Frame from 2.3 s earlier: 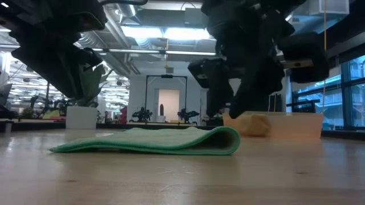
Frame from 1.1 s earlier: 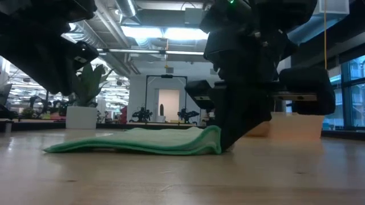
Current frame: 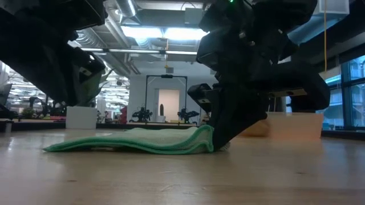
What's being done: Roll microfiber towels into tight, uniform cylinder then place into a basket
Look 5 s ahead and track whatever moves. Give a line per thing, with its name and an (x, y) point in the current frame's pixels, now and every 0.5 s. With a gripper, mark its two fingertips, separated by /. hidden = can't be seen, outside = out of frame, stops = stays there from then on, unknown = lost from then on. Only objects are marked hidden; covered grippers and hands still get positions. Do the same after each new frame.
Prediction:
green microfiber towel: (147, 141) (147, 141) (144, 140) (143, 140) (142, 139) (142, 139) (141, 139) (141, 138) (141, 134) stops
robot's left gripper: (74, 103)/(64, 100) (78, 106)/(68, 101) (69, 128)/(55, 128) (77, 137)/(64, 139) (82, 135)/(72, 137) (77, 134)/(65, 137) (73, 154)/(63, 158) (54, 153)/(54, 153) (81, 106)/(81, 106) (93, 110)/(93, 110) (97, 125)/(97, 125)
robot's right gripper: (212, 151)/(211, 151) (211, 151)/(211, 151) (208, 149)/(207, 149) (206, 149)/(205, 149) (203, 148)/(203, 148) (203, 147)/(202, 147) (203, 147)/(202, 147) (203, 146)/(203, 146) (205, 117)/(205, 117) (191, 120)/(191, 120) (193, 125)/(194, 127)

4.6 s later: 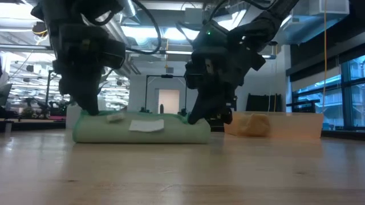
robot's left gripper: (94, 114)/(94, 114) (97, 125)/(97, 125) (99, 125)/(99, 125) (99, 125)/(99, 125) (100, 124)/(100, 124) (101, 124)/(102, 124) (109, 85)/(110, 81) (102, 103)/(97, 102) (98, 124)/(93, 126) (111, 108)/(107, 107) (105, 108)/(102, 107)
robot's right gripper: (191, 124)/(191, 124) (193, 126)/(194, 129) (189, 122)/(193, 128) (177, 95)/(178, 101) (182, 129)/(182, 132) stops

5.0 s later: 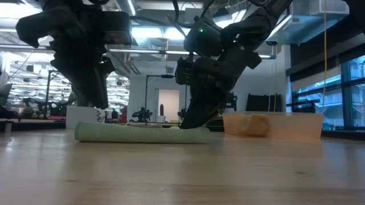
robot's left gripper: (105, 108)/(102, 107) (103, 112)/(99, 111) (98, 127)/(93, 128) (91, 139)/(87, 139) (82, 145)/(82, 146) (81, 146)/(81, 146) (81, 146)/(81, 146) (83, 146)/(83, 146) (84, 146)/(84, 146) (84, 146)/(84, 146) (77, 144)/(77, 144)
robot's right gripper: (182, 131)/(183, 134) (182, 132)/(183, 134) (182, 132)/(182, 134) (182, 132)/(182, 134) (178, 125)/(179, 128) (202, 111)/(197, 112) (208, 109)/(200, 110) (205, 117)/(188, 117) (193, 135)/(184, 131) (190, 147)/(184, 144) (193, 143)/(193, 143)

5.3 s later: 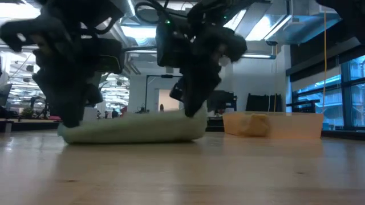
green microfiber towel: (136, 128) (144, 124) (148, 122) (145, 116) (149, 125) (149, 127) (148, 127) (147, 128) stops
robot's left gripper: (67, 132)/(67, 132) (82, 118)/(82, 118) (102, 103)/(102, 103) (85, 96)/(85, 96) (97, 113)/(97, 113) (105, 116)/(105, 116) (102, 122)/(102, 122) (103, 123)/(103, 123) (102, 123)/(102, 123) (100, 123)/(101, 122) (104, 83)/(103, 80)
robot's right gripper: (192, 118)/(192, 118) (190, 110)/(190, 110) (188, 119)/(188, 119) (193, 99)/(193, 99) (190, 116)/(190, 116) (187, 127)/(188, 127) (181, 117)/(185, 123) (173, 99)/(175, 106) (177, 133)/(178, 137) stops

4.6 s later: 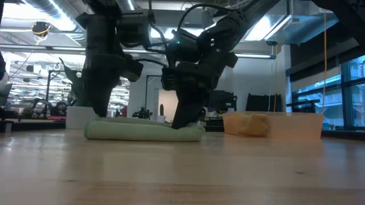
robot's left gripper: (100, 119)/(101, 118) (105, 81)/(103, 77) (105, 120)/(102, 120) (102, 132)/(99, 133) (101, 133)/(98, 134) (102, 133)/(100, 134) (104, 133)/(102, 133) (104, 133)/(102, 133) (104, 133)/(102, 133) (104, 133)/(102, 133) (101, 108)/(98, 107)
robot's right gripper: (176, 135)/(178, 139) (176, 134)/(178, 139) (175, 134)/(177, 138) (174, 129)/(176, 134) (178, 109)/(175, 113) (185, 109)/(180, 112) (186, 110)/(178, 113) (183, 127)/(177, 126) (181, 144)/(175, 141) (178, 144)/(178, 144) (182, 143)/(181, 143)

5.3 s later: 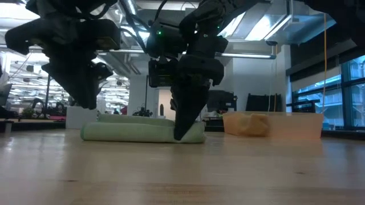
green microfiber towel: (143, 130) (151, 129) (157, 123) (168, 114) (177, 116) (175, 118) stops
robot's left gripper: (92, 108)/(87, 107) (93, 108)/(88, 107) (92, 102)/(86, 100) (117, 113)/(115, 115) (125, 112)/(123, 113) (120, 100)/(118, 100) (126, 104)/(124, 104) (132, 108)/(129, 109) stops
robot's right gripper: (182, 142)/(181, 143) (186, 129)/(186, 130) (183, 111)/(183, 112) (181, 88)/(181, 89) (186, 92)/(186, 93) (190, 99)/(190, 100) (189, 100)/(190, 101) (190, 102)/(190, 103) stops

